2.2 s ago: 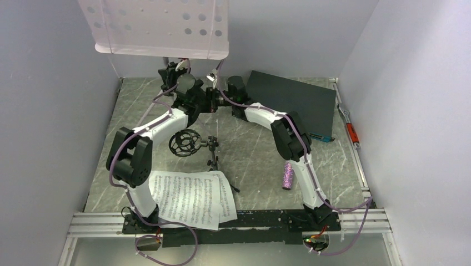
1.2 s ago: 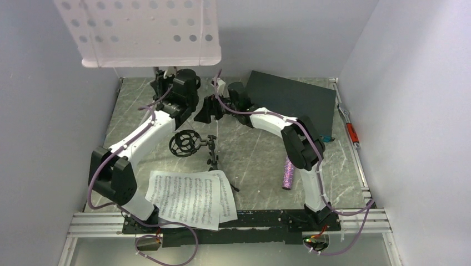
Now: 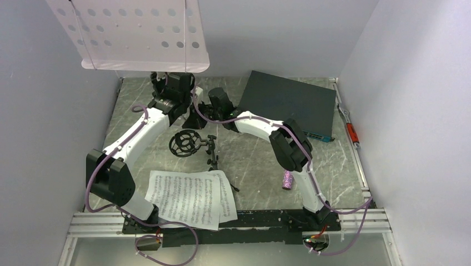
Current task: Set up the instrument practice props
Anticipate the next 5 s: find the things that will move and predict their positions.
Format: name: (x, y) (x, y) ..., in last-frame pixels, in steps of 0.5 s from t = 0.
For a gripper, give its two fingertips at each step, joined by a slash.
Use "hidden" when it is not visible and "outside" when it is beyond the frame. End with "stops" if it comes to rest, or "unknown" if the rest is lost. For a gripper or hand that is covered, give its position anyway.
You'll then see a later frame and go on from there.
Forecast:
pink music stand: (141, 59) (153, 56) (178, 54) (185, 52) (198, 50) (206, 50) (214, 51) (220, 52) stops
robot's left gripper: (156, 87)/(161, 85) (166, 83)/(170, 81) (187, 82)/(191, 81) (191, 85)/(198, 83) (200, 98)/(221, 98) (206, 97)/(227, 99) (204, 96)/(225, 99) (185, 98)/(207, 100) (168, 87)/(183, 85) (149, 62)/(156, 60) (154, 44)/(157, 45)
robot's right gripper: (184, 125)/(185, 124) (194, 119)/(195, 118) (214, 116)/(215, 115) (218, 117)/(220, 115) (225, 112)/(226, 111) (229, 114)/(231, 113) (235, 117)/(237, 116) (242, 131)/(249, 127) (238, 121)/(251, 114) (254, 91)/(270, 85) (263, 72)/(274, 66)

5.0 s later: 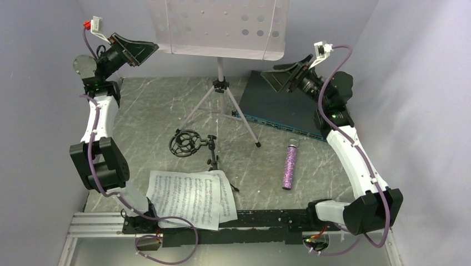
sheet music page: (195, 197) (195, 197) (195, 197) (195, 197) (195, 197) (195, 197) (196, 194) (201, 178) (206, 163) (209, 164) (213, 166)
sheet music page: (183, 199) (183, 199) (183, 199) (183, 199) (183, 199) (183, 199) (184, 197) (186, 187) (188, 176) stops
black microphone stand with shock mount: (202, 154) (202, 154) (202, 154) (202, 154) (202, 154) (202, 154) (203, 154) (207, 152) (212, 151) stops
robot's left gripper: (154, 44)/(158, 45) (165, 46)/(168, 48) (167, 52)/(172, 54) (152, 68)/(167, 68) (146, 114)/(164, 107) (148, 120)/(166, 113) (149, 119)/(167, 113) (150, 119)/(167, 113) (149, 111)/(167, 108) (155, 102)/(172, 106) (169, 99)/(180, 117)
robot's right gripper: (263, 71)/(274, 66) (268, 63)/(278, 61) (271, 56)/(280, 57) (267, 81)/(278, 82) (237, 143)/(247, 137) (223, 176)/(229, 166) (221, 174)/(221, 173) (223, 164)/(223, 164) (227, 150)/(227, 150) (233, 156)/(233, 156) (239, 161)/(239, 161)

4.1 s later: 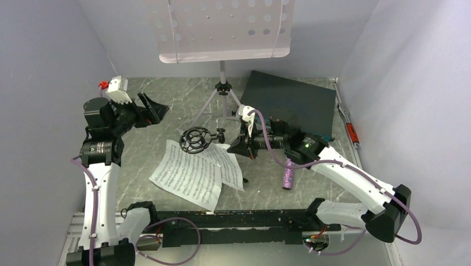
sheet music page: (206, 162) (210, 165) (213, 167) (217, 169) (208, 170) (181, 164) (178, 151) (171, 146) (175, 113) (178, 101) (184, 91)
robot's left gripper: (149, 109)/(167, 107) (157, 101)/(173, 107) (171, 100)/(180, 121) (177, 111)/(183, 136) (180, 122)/(183, 151) (183, 128)/(183, 158) (183, 137)/(183, 141) (180, 119)/(180, 119) (158, 78)/(158, 78) (149, 71)/(149, 71) (154, 68)/(168, 83)
robot's right gripper: (227, 150)/(227, 150) (236, 155)/(236, 155) (239, 163)/(239, 163) (230, 171)/(230, 171) (216, 167)/(216, 167) (197, 143)/(197, 142) (191, 132)/(191, 132) (195, 139)/(199, 113) (214, 121)/(226, 100) (205, 104)/(210, 93) (210, 93)/(211, 92)

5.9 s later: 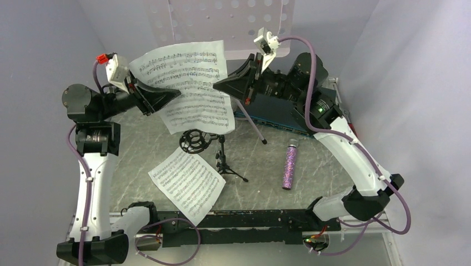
sheet music page: (188, 85) (180, 74) (181, 65) (182, 56) (203, 46) (229, 36) (228, 32) (223, 29) (220, 26) (215, 24) (212, 22)
robot's left gripper: (177, 85)/(180, 91) (171, 77)/(171, 77) (172, 61)/(172, 61) (174, 58)/(174, 58) (170, 47)/(178, 64) (150, 32)/(167, 43) (154, 22)/(167, 26) (163, 20)/(172, 24) (167, 20)/(173, 22) (171, 20)/(176, 22) (173, 20)/(178, 22)
robot's right gripper: (214, 84)/(214, 83) (213, 78)/(219, 68) (209, 68)/(217, 51) (201, 61)/(203, 53) (202, 52)/(202, 52) (244, 27)/(244, 27) (241, 24)/(241, 24) (240, 16)/(240, 15) (234, 12)/(235, 12) (232, 3)/(233, 3) (227, 2)/(227, 2)

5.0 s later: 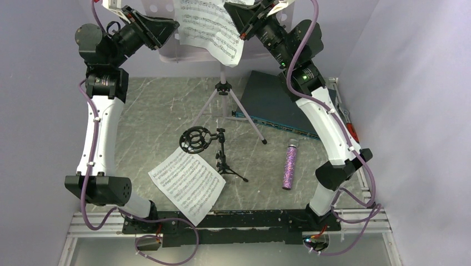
sheet music page: (212, 22) (217, 23) (224, 24) (221, 23) (216, 22) (210, 21) (210, 22) (209, 17) (207, 11) (201, 13) (190, 23)
robot's left gripper: (173, 20)/(178, 22) (173, 21)/(179, 23) (171, 22)/(176, 24) (180, 23)/(182, 25) (180, 24)/(180, 24) (181, 25)/(181, 25) (180, 26)/(180, 26) (180, 26)/(180, 26) (181, 27)/(181, 27) stops
robot's right gripper: (227, 2)/(227, 2) (235, 6)/(235, 6) (238, 4)/(238, 3) (235, 4)/(235, 4) (234, 3)/(234, 3) outside outside outside outside outside (207, 2)/(207, 2)

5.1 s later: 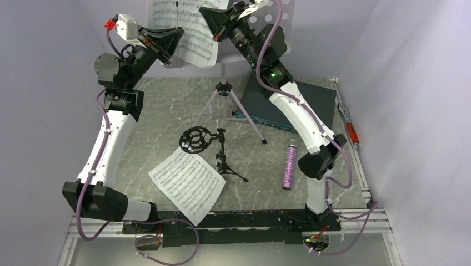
sheet music page: (187, 25) (186, 26) (183, 28) (183, 28) (183, 28) (181, 25) (176, 24) (172, 27) (170, 25) stops
robot's left gripper: (183, 29)/(183, 29) (170, 32)/(182, 39) (141, 34)/(158, 38) (137, 44)/(155, 46) (132, 39)/(146, 42) (141, 37)/(150, 41) (145, 38)/(146, 38) (147, 49)/(147, 49) (143, 45)/(143, 45) (141, 39)/(141, 39) (141, 39)/(141, 39)
robot's right gripper: (202, 8)/(202, 7) (200, 10)/(200, 9) (194, 22)/(198, 21) (202, 30)/(209, 27) (206, 28)/(206, 28) (206, 18)/(206, 18) (202, 18)/(202, 18) (199, 22)/(200, 21) (198, 21)/(203, 19) (199, 23)/(203, 21) (196, 38)/(199, 37)

